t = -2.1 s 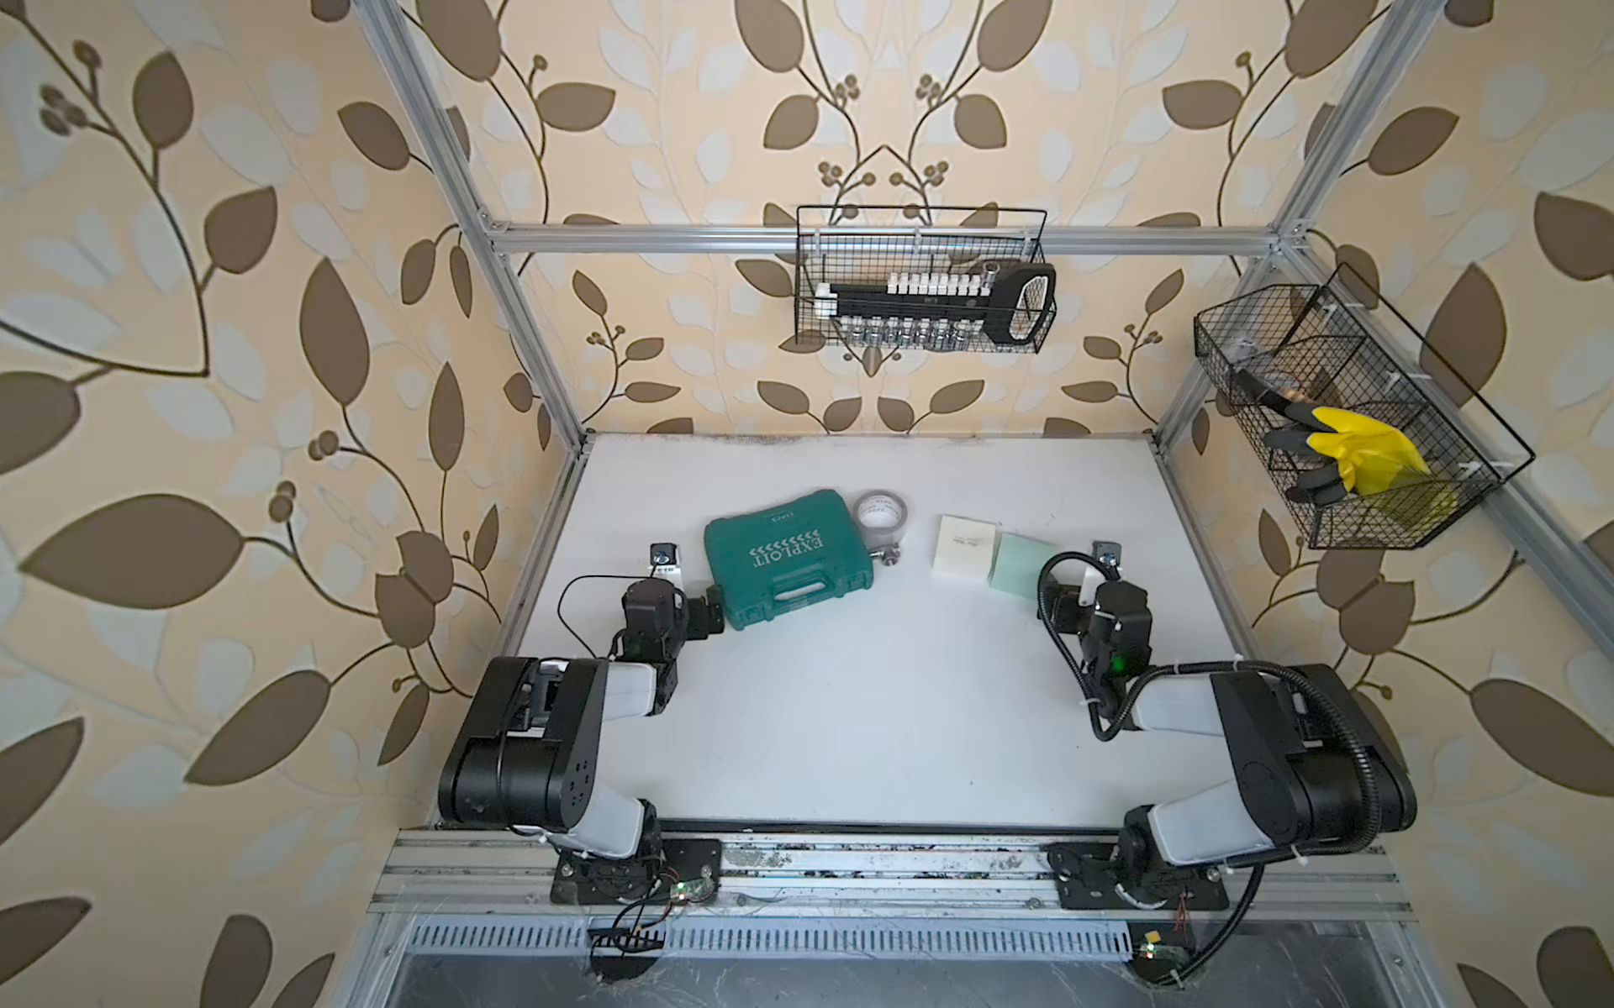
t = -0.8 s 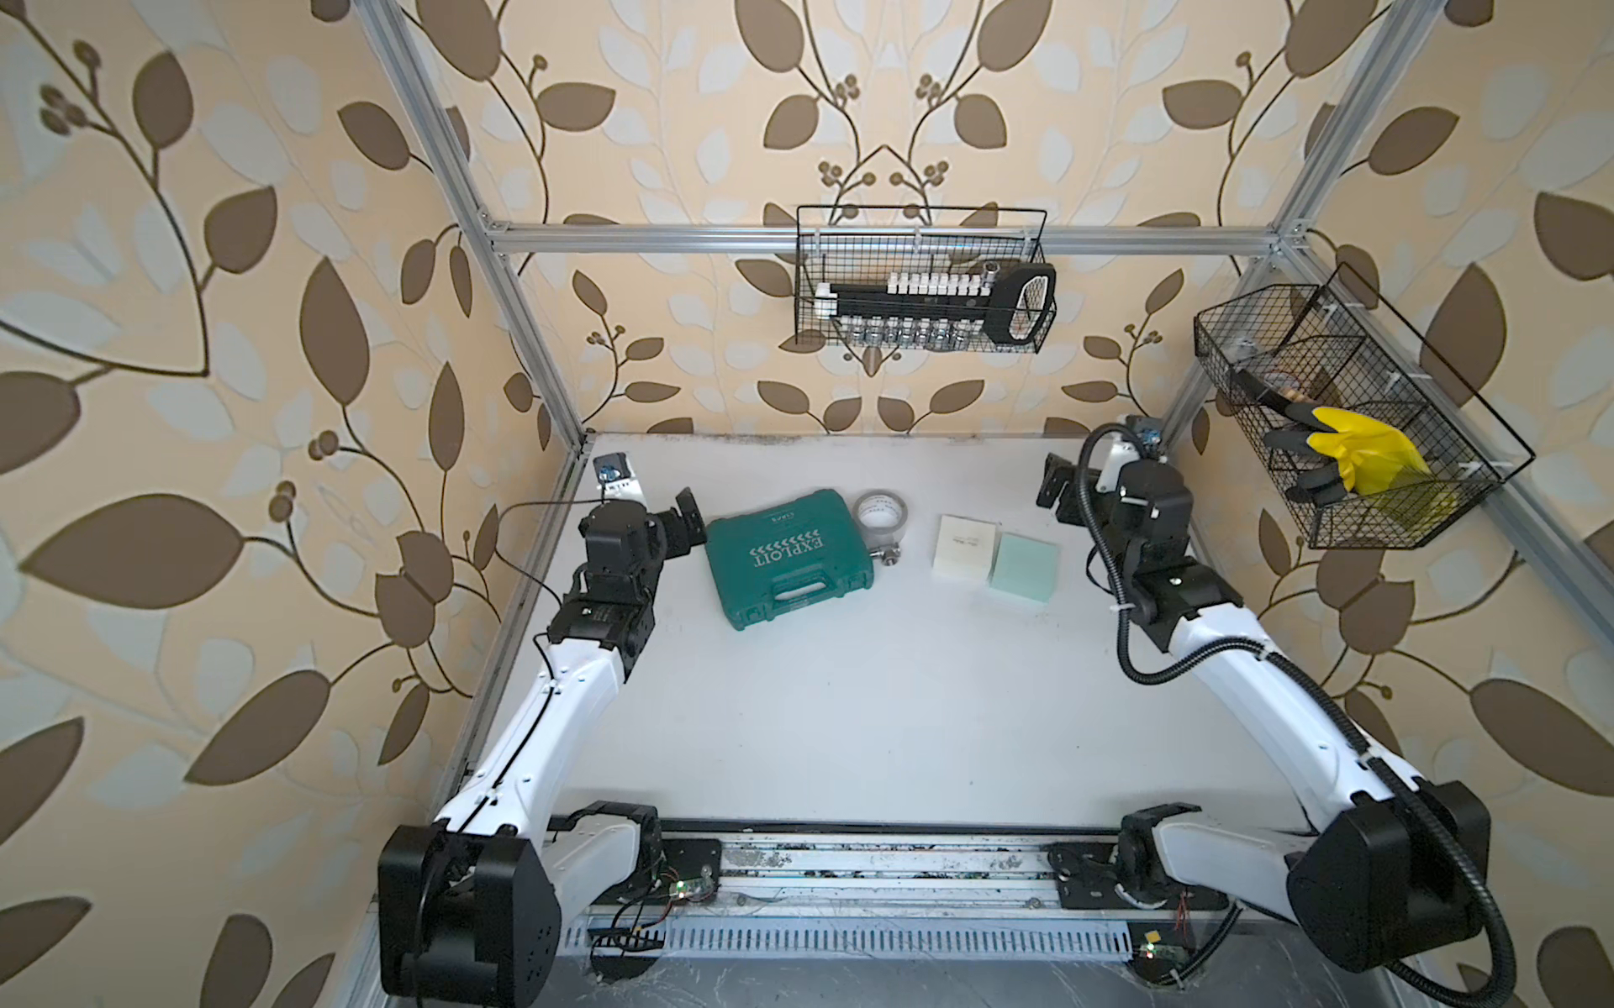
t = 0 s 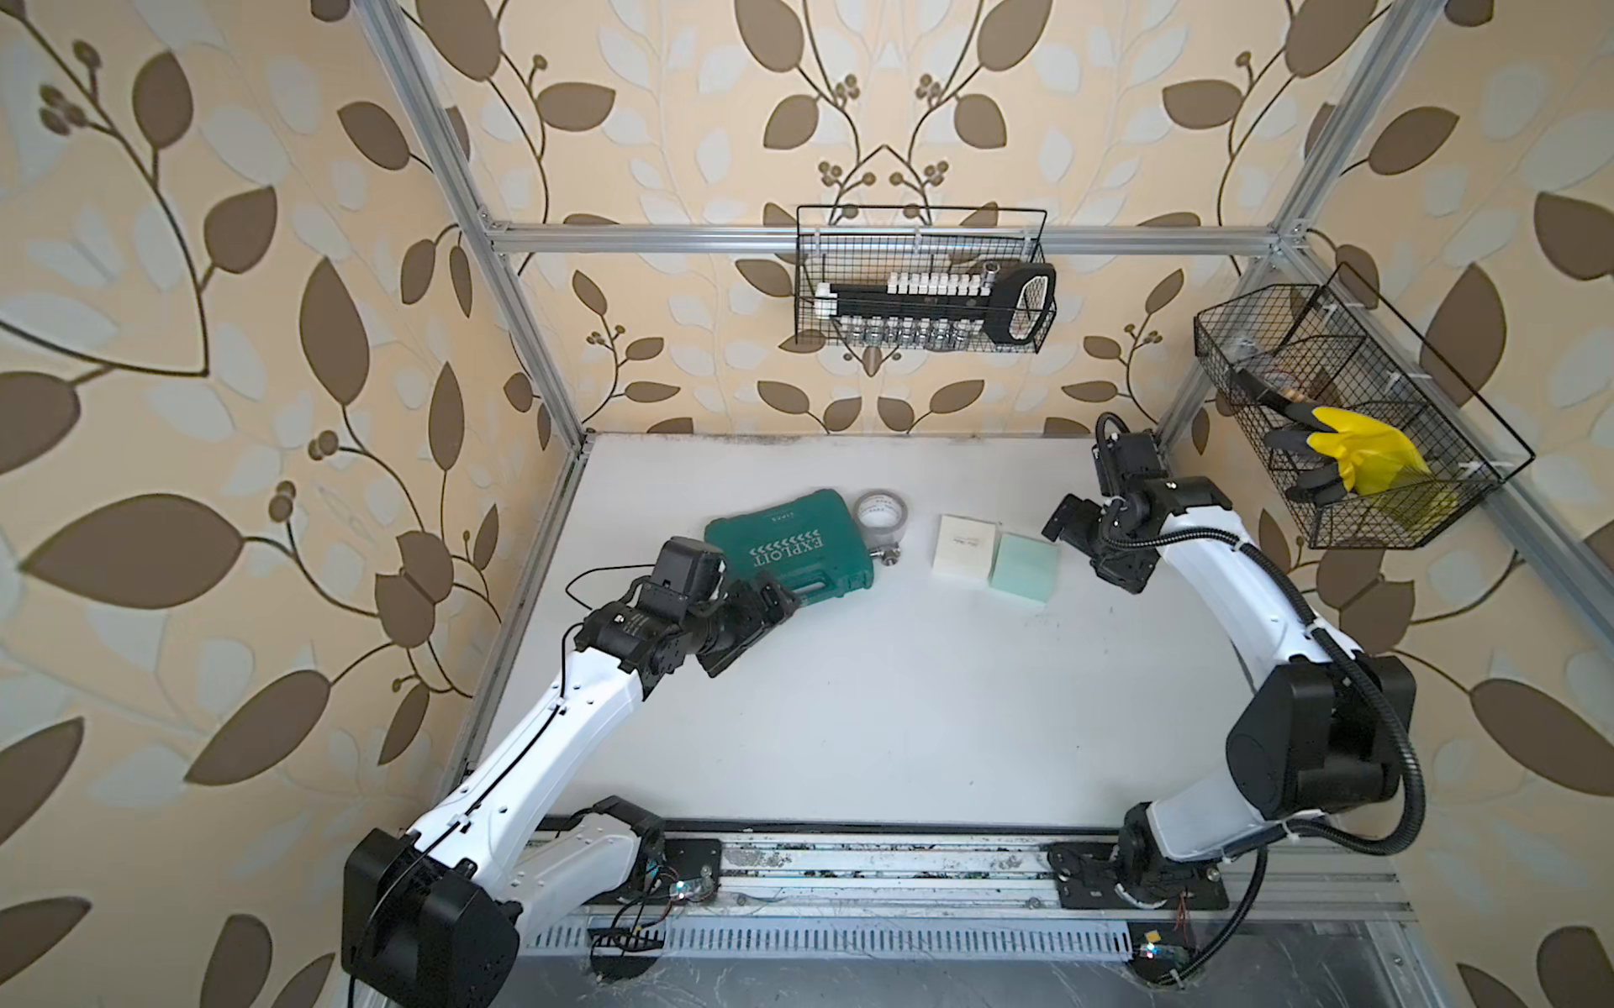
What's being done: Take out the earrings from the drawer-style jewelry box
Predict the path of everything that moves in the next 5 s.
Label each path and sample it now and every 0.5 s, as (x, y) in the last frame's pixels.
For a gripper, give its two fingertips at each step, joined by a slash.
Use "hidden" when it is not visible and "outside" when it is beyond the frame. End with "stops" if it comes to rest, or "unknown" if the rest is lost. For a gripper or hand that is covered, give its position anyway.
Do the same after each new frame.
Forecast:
mint green drawer jewelry box: (1024, 567) (1024, 567) (1024, 567) (1024, 567) (1023, 570) (1020, 603) (1003, 642) (978, 675) (973, 673) (968, 671) (954, 648)
robot's left gripper: (748, 641)/(797, 601) (804, 648)/(855, 624) (846, 649)/(897, 640) (855, 624)/(907, 621) (839, 614)/(892, 609) (837, 614)/(890, 609) (822, 636)/(875, 630) (817, 647)/(871, 643) (813, 659)/(866, 655) stops
robot's right gripper: (1054, 536)/(1110, 573) (1052, 539)/(1098, 571) (1044, 528)/(1081, 556) (1041, 532)/(1072, 559) (1037, 538)/(1067, 565) (1025, 572)/(1052, 597) (1013, 623)/(1038, 651) (981, 639)/(1013, 677) (974, 659)/(1032, 690) (938, 683)/(997, 702) (890, 668)/(943, 689)

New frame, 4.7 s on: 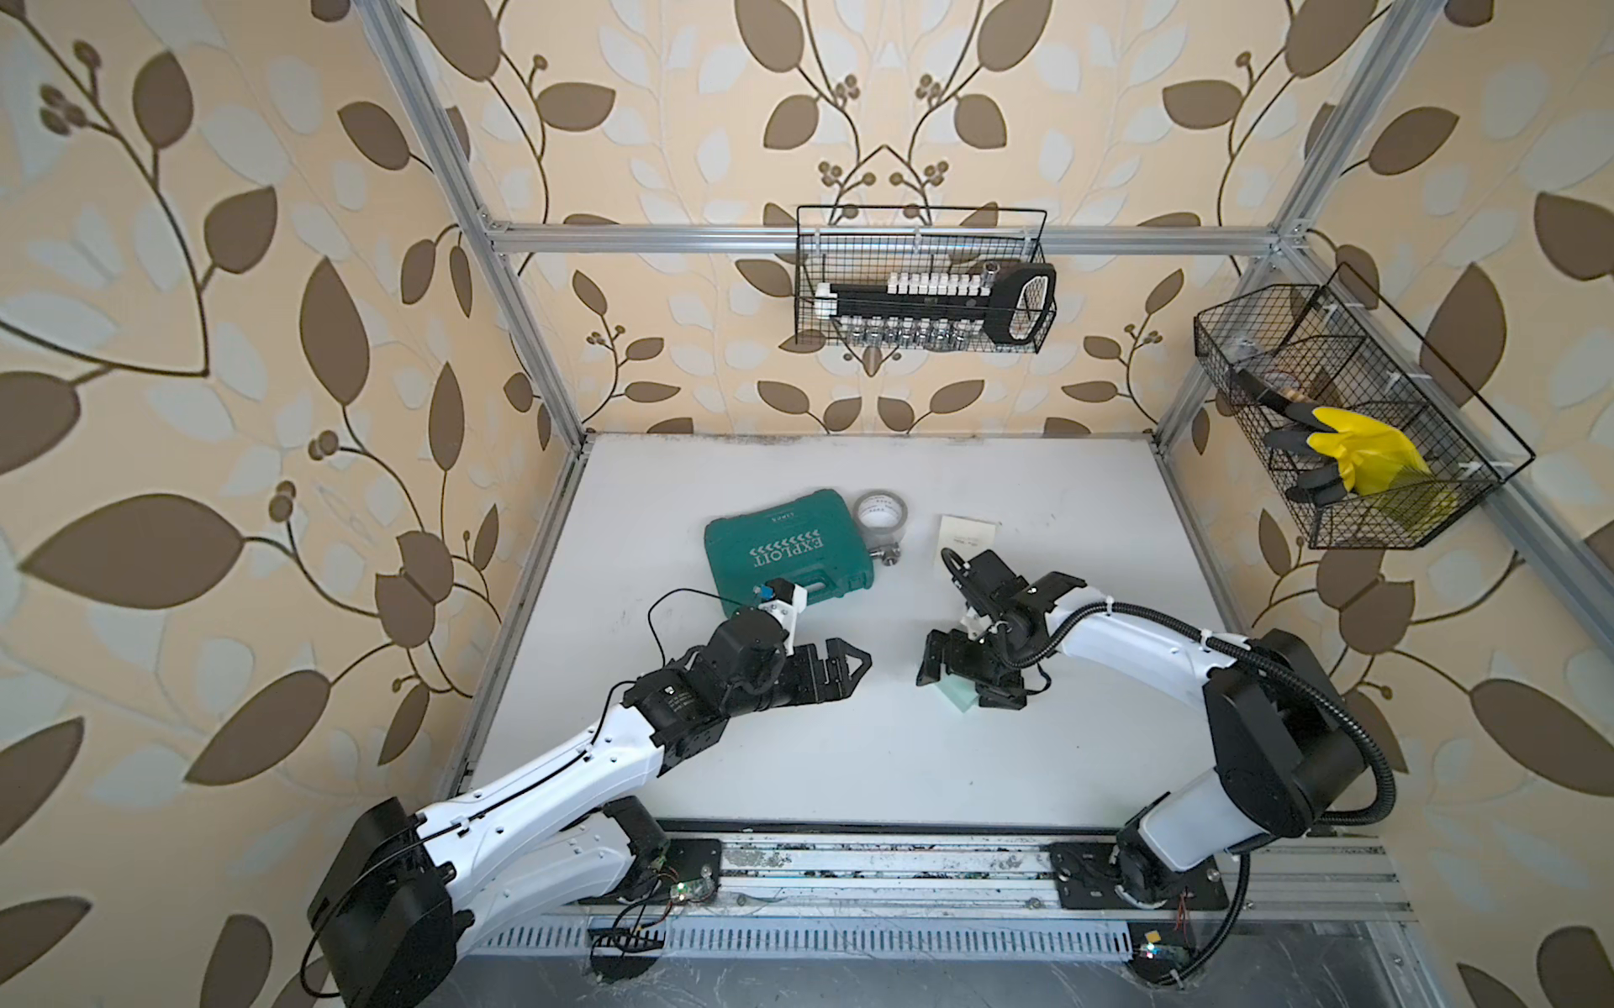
mint green drawer jewelry box: (966, 670) (946, 633) (946, 633) (946, 633) (933, 645) (890, 660) stops
robot's left gripper: (816, 668)/(868, 661) (814, 672)/(866, 664) (820, 679)/(870, 662) (822, 679)/(871, 660) (820, 684)/(869, 663) (814, 691)/(865, 666) (808, 677)/(851, 646) (848, 670)/(875, 650) (866, 670)/(888, 655) stops
robot's right gripper: (919, 683)/(977, 703) (874, 647)/(925, 669) (912, 603)/(964, 620) (924, 576)/(974, 595) (912, 607)/(962, 629) (872, 630)/(921, 653) (907, 653)/(951, 663) (901, 712)/(926, 709) (897, 700)/(916, 698) stops

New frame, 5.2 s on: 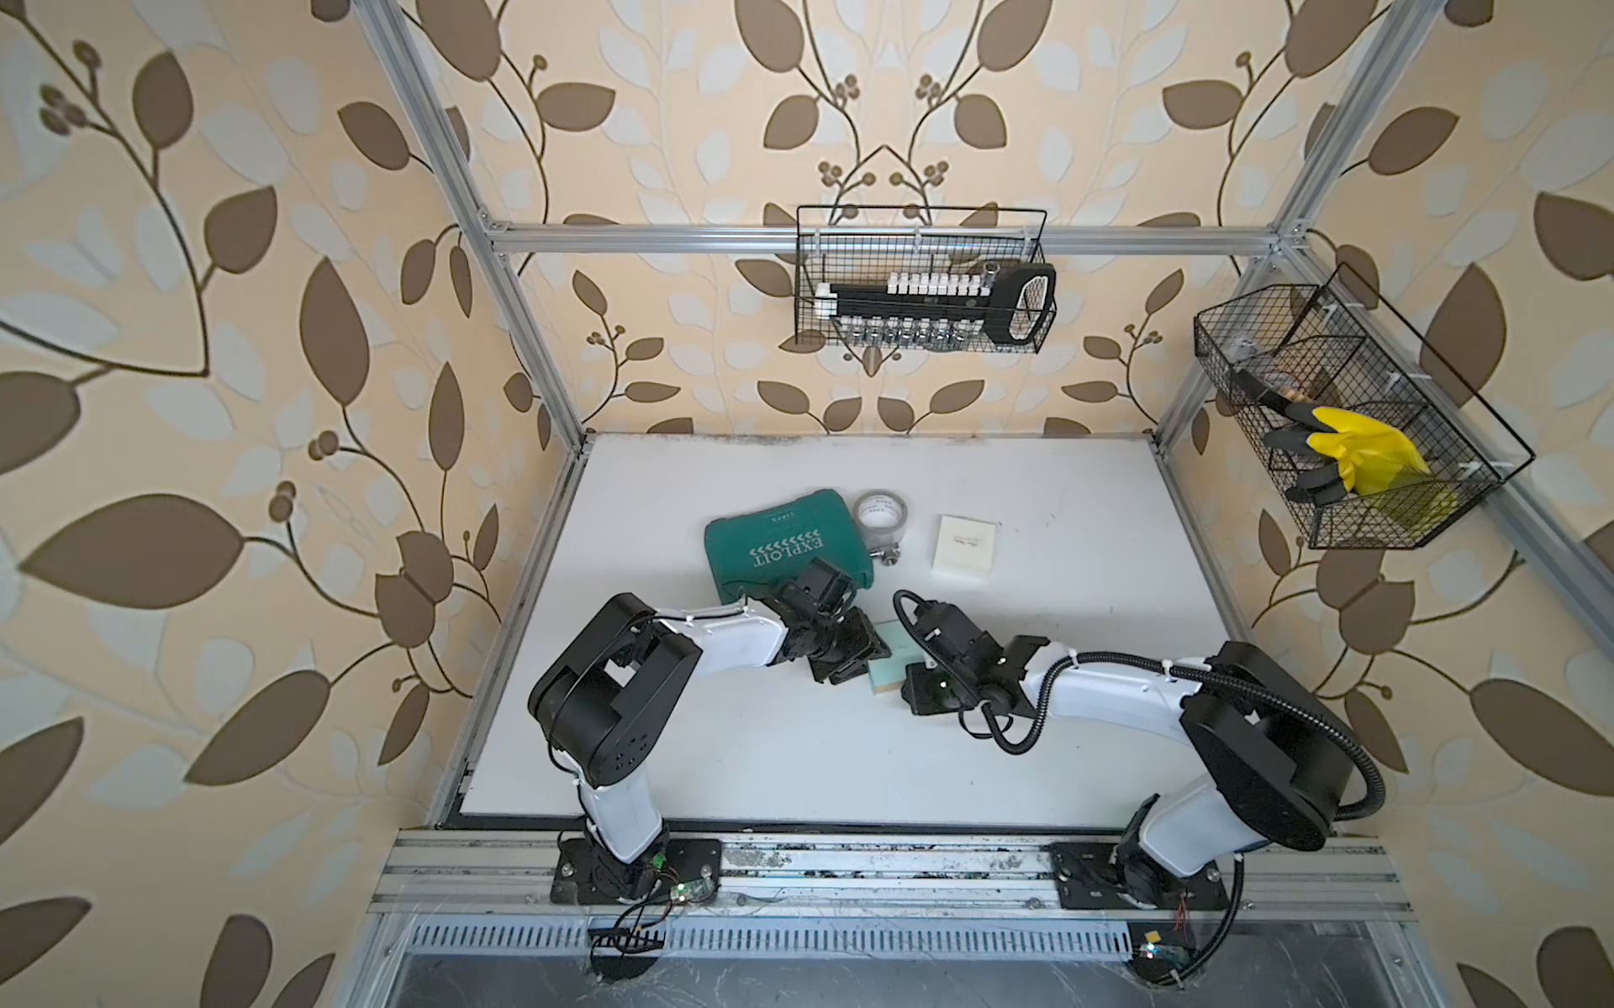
robot's right gripper: (903, 694)/(918, 692) (901, 691)/(913, 690) (904, 690)/(907, 690) (905, 690)/(907, 690) (910, 695)/(912, 695) (920, 713)/(921, 713) (932, 735)/(933, 735) (940, 738)/(970, 739) (929, 714)/(950, 713) (910, 715)/(925, 715) (906, 709)/(919, 709)

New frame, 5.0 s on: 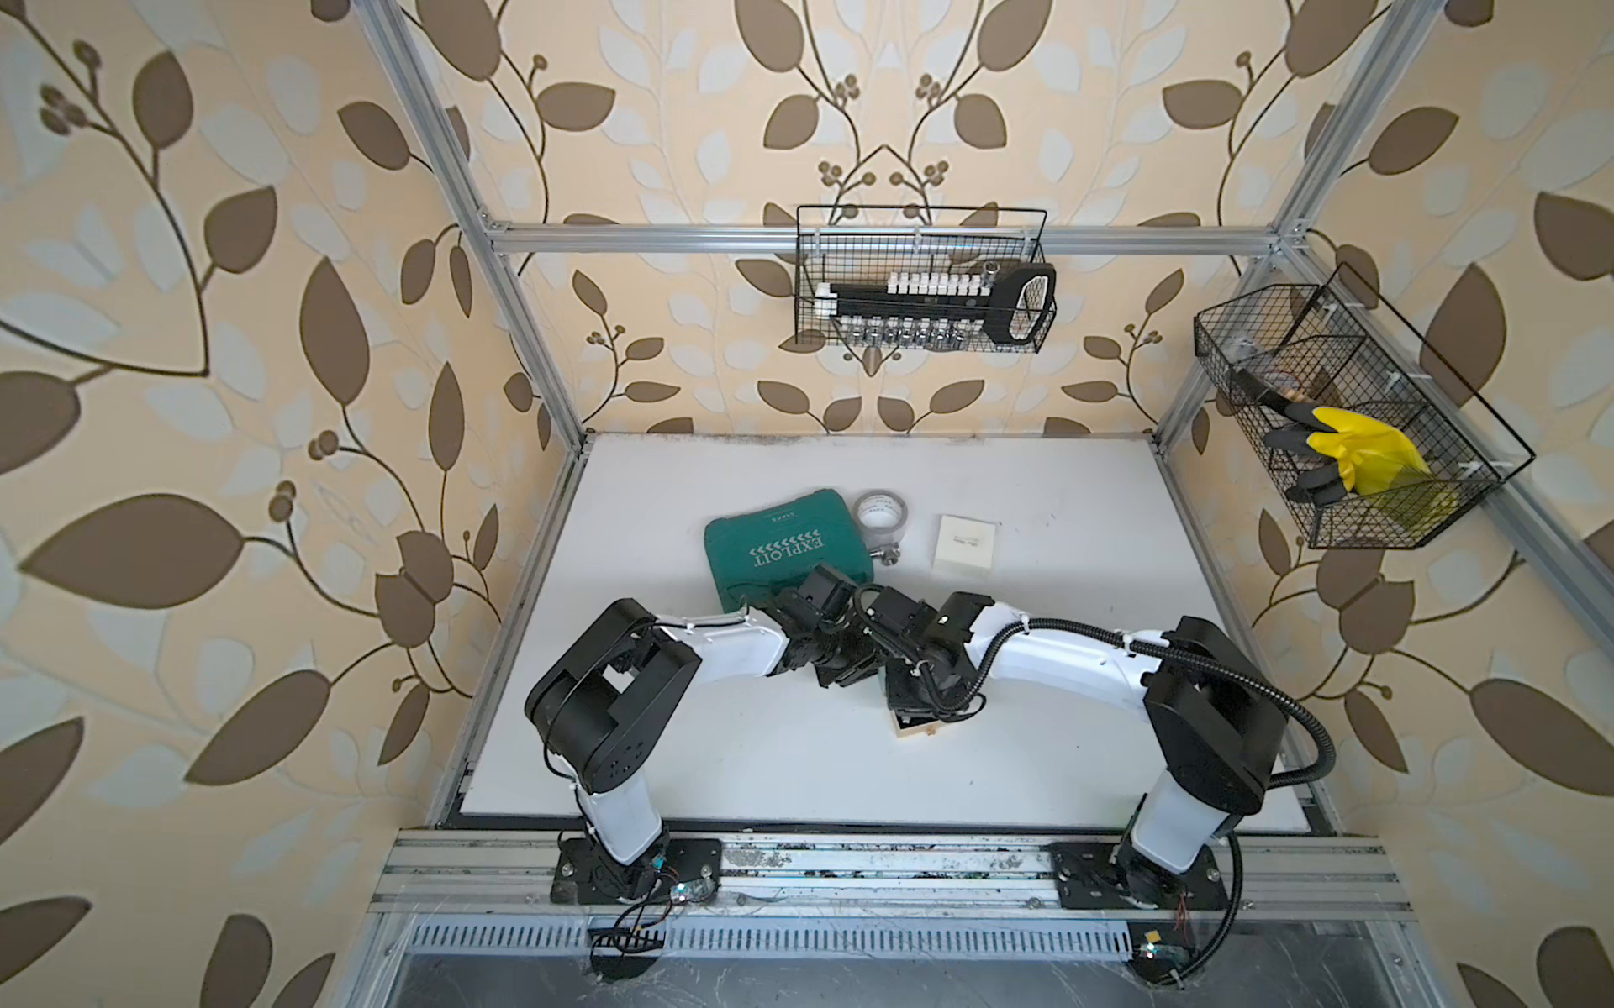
small silver earring: (910, 713) (910, 713) (910, 713) (910, 713) (910, 713) hidden (918, 794) stops
robot's right gripper: (906, 709)/(919, 709) (908, 708)/(918, 708) (909, 707)/(914, 707) (910, 706)/(912, 706) (912, 707)/(914, 707) (921, 741)/(923, 741) (920, 782)/(923, 782) (922, 792)/(924, 791) (922, 786)/(931, 785) (926, 766)/(948, 762) (939, 713)/(953, 712)

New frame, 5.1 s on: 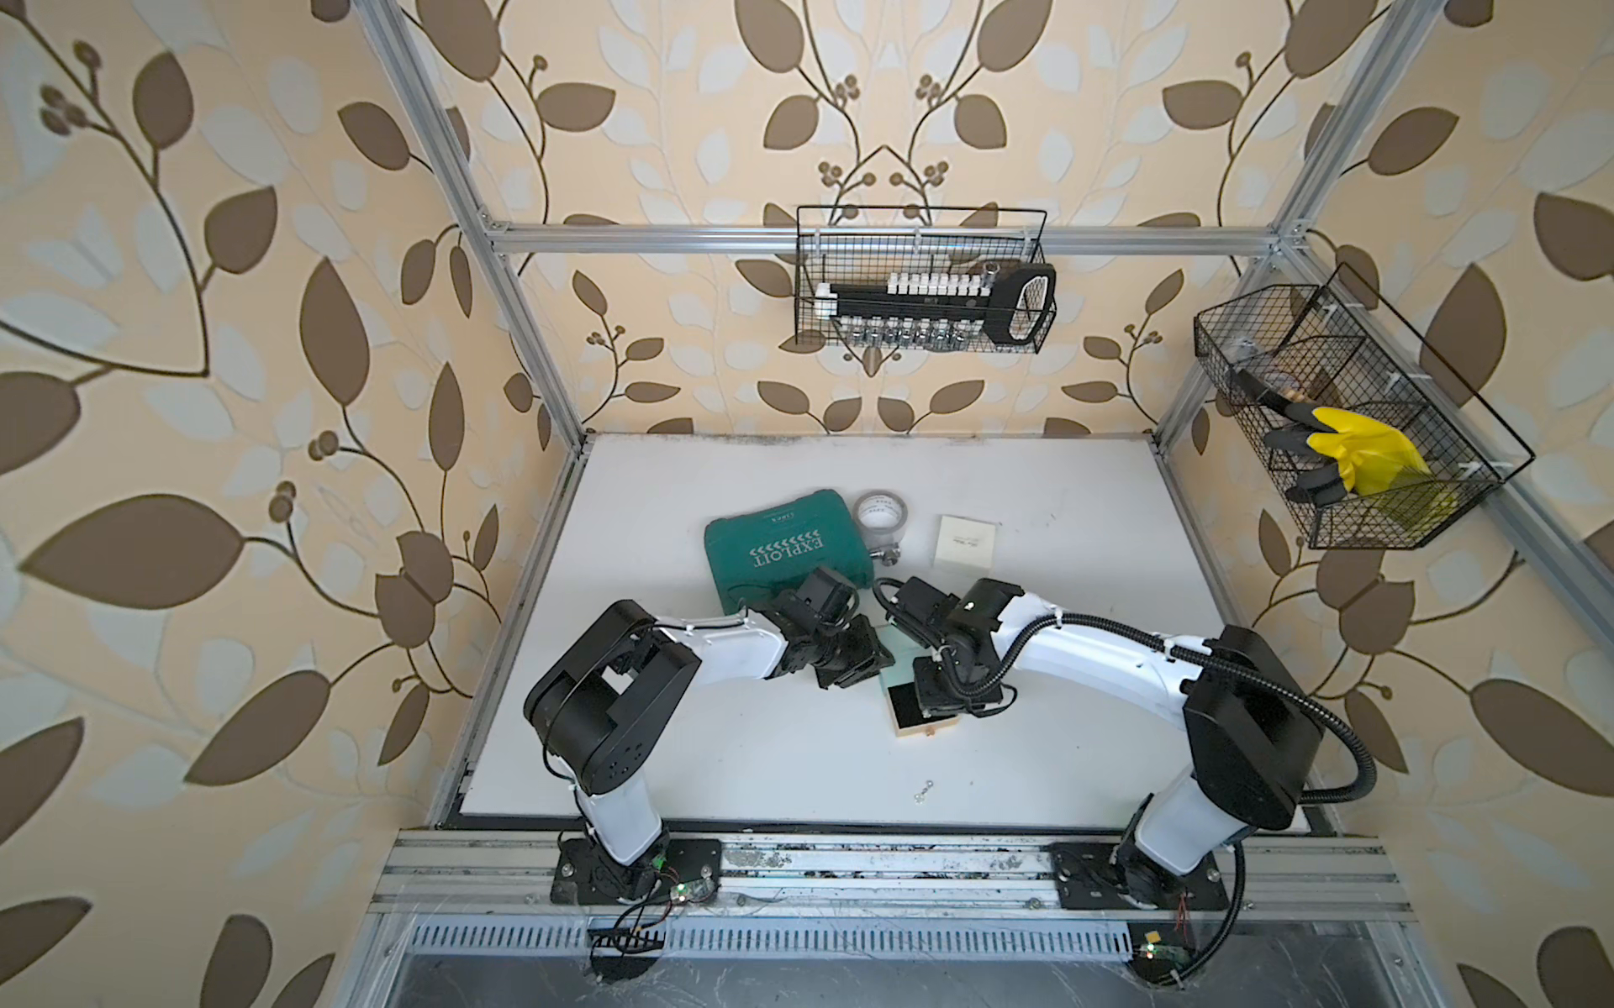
small silver earring: (925, 713) (925, 713) (925, 713) (925, 713) (925, 711) (931, 710) (938, 713) hidden (946, 788) stops
robot's right gripper: (939, 709)/(952, 708) (926, 702)/(941, 702) (928, 701)/(939, 701) (928, 702)/(936, 702) (930, 702)/(933, 702) (934, 696)/(936, 696) (948, 717)/(950, 717) (951, 780)/(954, 780) (944, 785)/(948, 784) (932, 776)/(958, 771) (937, 757)/(964, 754)

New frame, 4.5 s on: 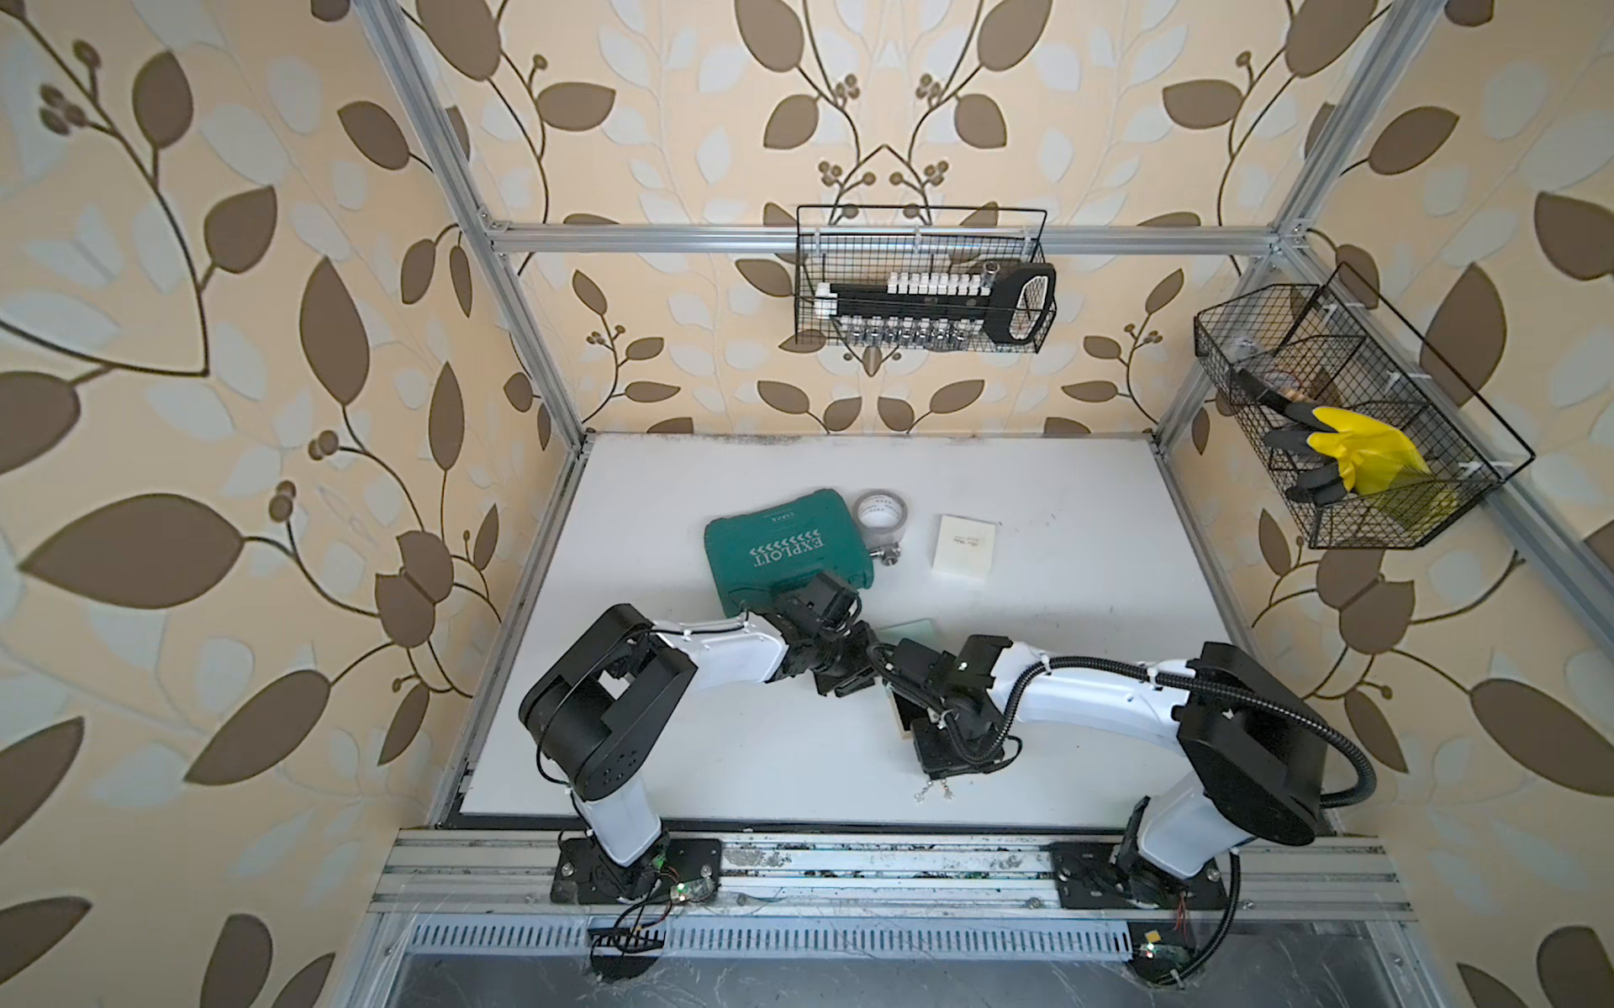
robot's left gripper: (874, 681)/(895, 668) (859, 653)/(893, 633) (856, 649)/(889, 631) (851, 642)/(888, 622) (856, 637)/(889, 619) (870, 632)/(895, 618) (873, 632)/(896, 620) (874, 633)/(895, 621) (866, 639)/(895, 624) (847, 633)/(890, 612) (813, 678)/(857, 661)
robot's right gripper: (932, 776)/(957, 771) (937, 757)/(964, 754) (924, 744)/(949, 742) (922, 740)/(945, 738) (921, 736)/(944, 735) (911, 723)/(933, 721) (902, 705)/(921, 703) (899, 697)/(918, 696) (893, 698)/(925, 695) (947, 644)/(979, 652) (928, 648)/(950, 655)

